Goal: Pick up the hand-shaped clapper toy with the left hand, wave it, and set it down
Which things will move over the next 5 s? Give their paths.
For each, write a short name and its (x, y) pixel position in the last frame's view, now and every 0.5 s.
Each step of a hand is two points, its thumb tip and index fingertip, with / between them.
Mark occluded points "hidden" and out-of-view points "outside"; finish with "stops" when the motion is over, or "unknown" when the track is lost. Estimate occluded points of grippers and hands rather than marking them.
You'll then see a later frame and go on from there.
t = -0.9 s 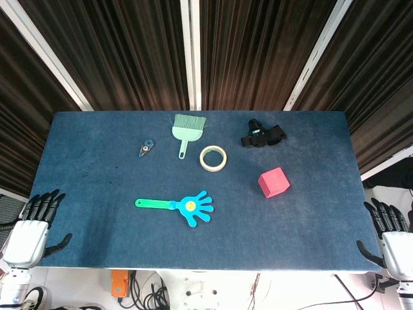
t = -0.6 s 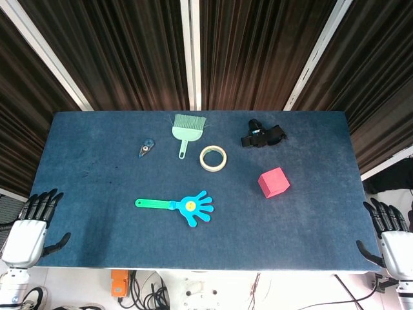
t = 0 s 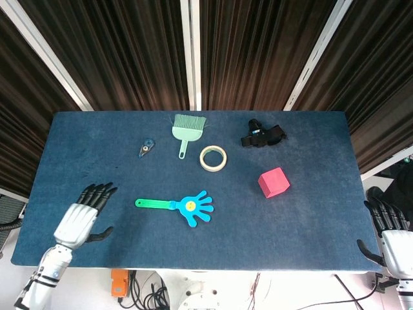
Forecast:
left robot hand: (112, 227)/(117, 188) (154, 226)/(165, 189) (163, 220)/(171, 189) (165, 214)/(173, 194) (166, 212)/(171, 196) (166, 211)/(171, 197) (166, 212)/(170, 198) (162, 214)/(166, 201) (162, 215)/(165, 202) (155, 222)/(161, 204) (159, 216)/(163, 202)
right robot hand: (358, 240)/(365, 201) (363, 241)/(369, 202) (366, 240)/(372, 202) (369, 239)/(376, 201) stops

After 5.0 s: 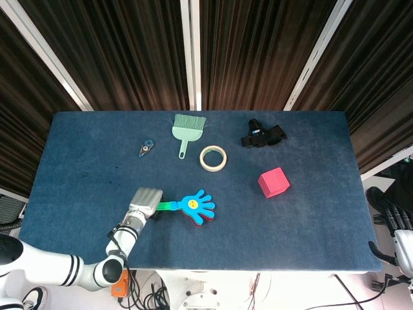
blue hand-shaped clapper toy: (183, 206) (181, 180) (154, 149) (169, 181) (173, 186) (144, 155) (151, 160) (172, 201) (162, 162) (163, 165) (183, 212)
left robot hand: (159, 216)/(163, 202) (160, 196)/(162, 185) (151, 175)/(150, 168) (150, 190)/(152, 181) (150, 192)/(152, 180) (145, 176)/(144, 168) (149, 182)/(146, 176) (149, 202)/(152, 193) (156, 180)/(152, 174) (159, 181)/(154, 176) (157, 212)/(160, 202)

